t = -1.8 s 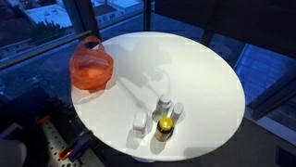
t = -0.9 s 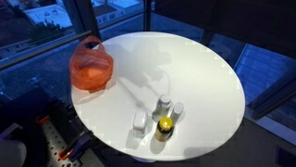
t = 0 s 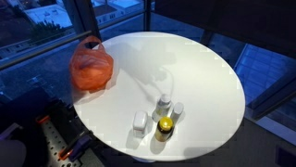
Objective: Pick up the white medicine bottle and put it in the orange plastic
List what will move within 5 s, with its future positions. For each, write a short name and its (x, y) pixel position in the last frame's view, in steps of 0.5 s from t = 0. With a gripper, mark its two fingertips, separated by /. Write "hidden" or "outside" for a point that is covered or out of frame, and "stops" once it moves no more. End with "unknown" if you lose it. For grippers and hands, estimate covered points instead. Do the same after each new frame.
gripper: outside (135, 31)/(116, 21) (153, 46)/(135, 33) (156, 52)/(139, 38) (155, 55)/(138, 40) (158, 76)/(143, 60) (168, 89)/(154, 73) (170, 100)/(157, 83) (171, 105)/(158, 88) (171, 106)/(157, 90) (170, 106)/(157, 91)

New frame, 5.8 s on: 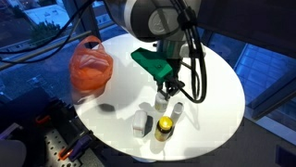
white medicine bottle: (161, 101) (156, 88) (146, 72) (140, 66) (137, 62) (133, 59) (124, 54) (112, 49) (101, 45) (91, 51) (89, 56)
gripper: (167, 99)/(160, 92) (162, 84)/(155, 79) (151, 68)/(144, 63) (139, 56)/(132, 52) (138, 54)/(130, 50) (138, 53)/(130, 50) (133, 39)/(125, 36) (119, 33)/(111, 31) (105, 37)/(96, 35) (94, 44)/(85, 41) (93, 50)/(84, 47)

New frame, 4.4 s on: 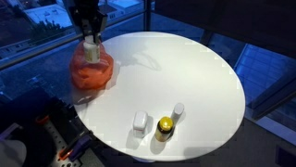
white medicine bottle: (92, 50) (89, 56) (92, 58) (96, 58) (104, 56) (115, 52) (126, 50) (134, 48) (132, 51) (131, 55) (130, 59)
orange plastic bag: (91, 66) (91, 66) (91, 66) (91, 66) (94, 65) (104, 62) (114, 60) (121, 57) stops
gripper: (96, 43)/(87, 40) (93, 49)/(84, 46) (96, 51)/(87, 49) (100, 52)/(92, 50) (108, 50)/(100, 48) (119, 47)/(112, 45) (131, 45)/(123, 43) (138, 42)/(131, 40) (138, 44)/(131, 42) (134, 48)/(127, 47) (134, 53)/(127, 52)

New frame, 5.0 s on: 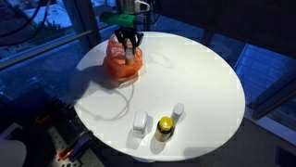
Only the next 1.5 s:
gripper: (134, 53)/(127, 52) (136, 55)/(124, 52) (137, 48)/(122, 44) (141, 36)/(124, 32)

